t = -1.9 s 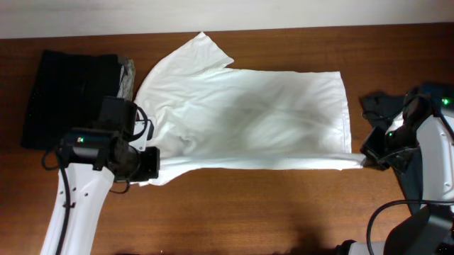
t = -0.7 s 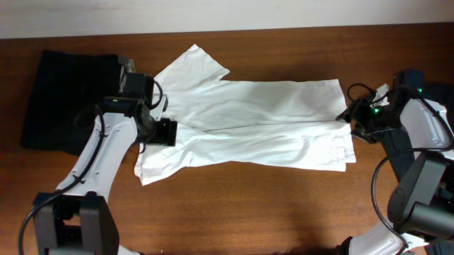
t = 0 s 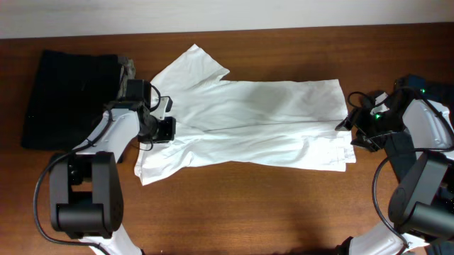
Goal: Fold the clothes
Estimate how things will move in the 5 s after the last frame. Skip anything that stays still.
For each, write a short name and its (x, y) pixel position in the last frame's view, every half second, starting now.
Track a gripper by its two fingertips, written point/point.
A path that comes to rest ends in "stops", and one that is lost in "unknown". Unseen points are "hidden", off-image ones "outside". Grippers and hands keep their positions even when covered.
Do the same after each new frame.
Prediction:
robot's left gripper: (173, 137)/(173, 137) (168, 114)/(196, 113) (189, 121)/(189, 121) (176, 120)/(189, 119) (205, 103)/(211, 102) (164, 117)/(174, 115) (174, 113)/(174, 113) (152, 99)/(171, 99) (149, 140)/(158, 139) (142, 140)/(142, 140) (142, 139)/(142, 139)
robot's right gripper: (337, 129)/(351, 142) (337, 128)/(351, 141) (337, 128)/(351, 142) (337, 127)/(351, 141) (337, 127)/(351, 141) (337, 127)/(351, 141) (337, 127)/(351, 141) (337, 127)/(351, 141) (338, 128)/(355, 142) (341, 129)/(357, 137) (330, 150)/(342, 155)

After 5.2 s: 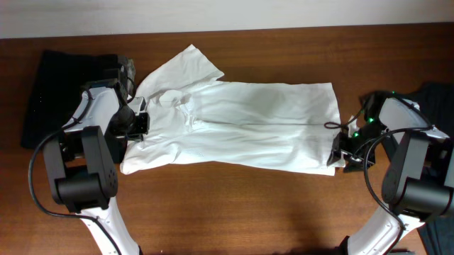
robot's left gripper: (142, 139)/(142, 139) (143, 139)/(143, 139) (142, 139)/(143, 139) (140, 139)/(148, 138) (140, 140)/(150, 139) (179, 95)/(198, 102) (188, 101)/(188, 101) (175, 99)/(175, 99) (174, 101)/(176, 102) (170, 95)/(184, 100) (192, 102)/(203, 107)
robot's right gripper: (328, 165)/(343, 172) (324, 129)/(338, 137) (327, 127)/(331, 129) (338, 142)/(338, 142) (341, 156)/(341, 156) (333, 145)/(335, 146) (333, 139)/(338, 141) (327, 137)/(341, 142) (325, 142)/(325, 142) (339, 148)/(339, 148) (333, 144)/(333, 144)

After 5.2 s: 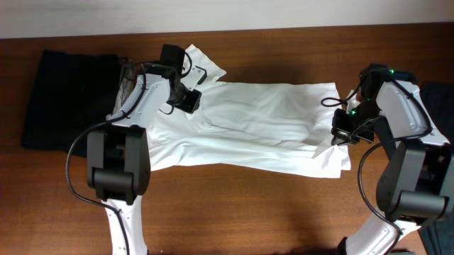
robot's left gripper: (190, 102)/(199, 106) (165, 89)/(165, 89) (165, 88)/(165, 88) (167, 88)/(167, 88) (167, 89)/(167, 89) (167, 89)/(167, 89) (167, 89)/(167, 89) (167, 93)/(167, 93) stops
robot's right gripper: (333, 144)/(333, 144) (337, 157)/(337, 157) (325, 147)/(335, 151) (322, 159)/(322, 159) (334, 151)/(342, 154) (323, 146)/(335, 151) (330, 152)/(330, 152) (336, 156)/(346, 160) (324, 149)/(332, 153) (326, 152)/(326, 152) (340, 175)/(340, 175)

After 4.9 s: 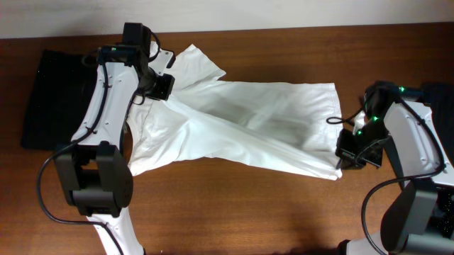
white T-shirt: (231, 120) (231, 121) (231, 121) (232, 120) (232, 120) (232, 121) (232, 121) (234, 122) (239, 125) (243, 127) (243, 126)
robot's left gripper: (165, 94)/(165, 94) (164, 95)/(164, 95) (171, 95)/(171, 95) (172, 95)/(172, 95) (162, 98)/(177, 103) (148, 115)/(163, 117) (153, 151)/(167, 151) (153, 149)/(167, 150) (151, 150)/(165, 150) (149, 137)/(166, 137) (151, 130)/(151, 130)
robot's right gripper: (339, 169)/(339, 169) (333, 180)/(334, 180) (332, 167)/(332, 167) (339, 133)/(339, 134) (335, 148)/(353, 159) (332, 167)/(341, 172) (330, 168)/(343, 177) (330, 174)/(330, 174) (357, 173)/(359, 174) (348, 157)/(358, 165) (332, 182)/(344, 192)

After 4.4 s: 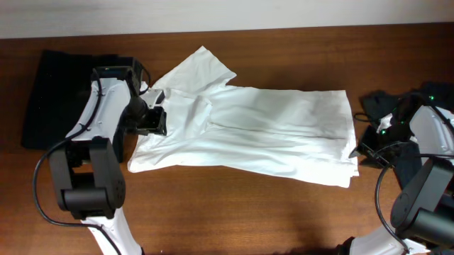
white T-shirt: (243, 127) (243, 126) (243, 126) (243, 127) (245, 131) (246, 132) (246, 132) (244, 138) (237, 148) (238, 149) (246, 153)
robot's left gripper: (149, 134)/(166, 135) (152, 131)/(152, 131) (139, 127)/(150, 127) (145, 157)/(145, 157) (132, 150)/(144, 148) (163, 72)/(182, 75) (144, 149)/(169, 151) (150, 184)/(150, 184) (140, 179)/(158, 177) (135, 135)/(162, 131) (165, 80)/(191, 85)
robot's right gripper: (350, 157)/(359, 164) (333, 180)/(345, 191) (349, 182)/(349, 182) (352, 186)/(352, 186) (356, 182)/(362, 186) (351, 119)/(364, 128) (328, 180)/(347, 193) (345, 191)/(356, 198) (348, 151)/(363, 163) (354, 187)/(354, 187) (377, 125)/(397, 146)

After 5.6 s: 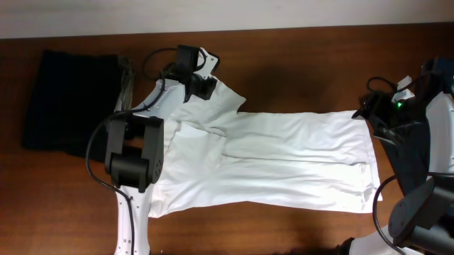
white T-shirt: (255, 157) (255, 157) (255, 158) (255, 159) (256, 160) (256, 163) (257, 167) (259, 176) stops
robot's left gripper: (203, 80)/(215, 85) (204, 90)/(204, 90) (200, 89)/(200, 89) (193, 85)/(193, 85) (194, 86)/(194, 86) (192, 90)/(192, 90) (180, 122)/(180, 122) (173, 167)/(173, 167) (167, 178)/(178, 180) (181, 146)/(190, 148) (185, 147)/(204, 154)
robot's right gripper: (354, 116)/(373, 132) (368, 92)/(389, 105) (355, 121)/(360, 124) (356, 106)/(374, 115) (360, 118)/(361, 118) (376, 117)/(376, 117) (383, 149)/(383, 149) (381, 164)/(381, 165) (368, 171)/(390, 183) (348, 113)/(362, 123) (344, 138)/(367, 153)

